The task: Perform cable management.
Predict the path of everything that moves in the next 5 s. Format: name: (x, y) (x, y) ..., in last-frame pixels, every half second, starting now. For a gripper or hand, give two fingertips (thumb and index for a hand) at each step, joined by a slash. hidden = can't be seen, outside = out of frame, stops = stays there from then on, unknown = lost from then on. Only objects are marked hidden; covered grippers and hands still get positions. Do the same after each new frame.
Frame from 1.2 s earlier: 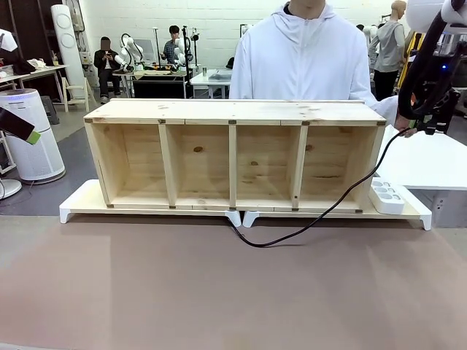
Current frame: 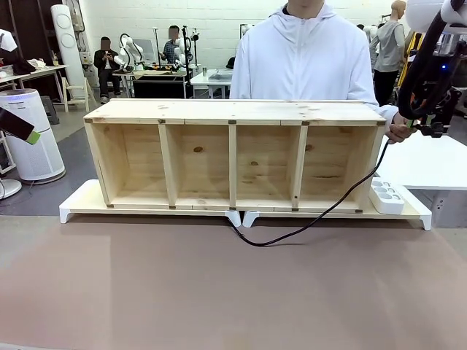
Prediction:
black power cord with plug: (344, 196) (347, 195) (348, 195) (348, 194) (349, 188) (354, 189) (363, 209) (371, 229) (382, 231) (393, 233) (398, 234)
human hand: (413, 125)/(407, 132) (416, 128)/(410, 135) (419, 130)/(416, 138) (425, 129)/(425, 138) (442, 126)/(441, 136) (461, 127)/(461, 139) (465, 128)/(463, 141) outside outside (395, 164)/(406, 176) (392, 168)/(403, 177)
robot's right gripper: (426, 127)/(405, 126) (430, 125)/(400, 124) (435, 122)/(396, 121) stops

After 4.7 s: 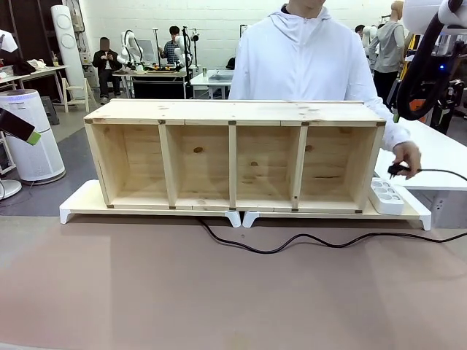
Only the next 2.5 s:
human hand: (395, 164)/(406, 176) (390, 170)/(402, 177) (385, 176)/(397, 179) (380, 182)/(393, 180) (380, 184)/(390, 183) outside

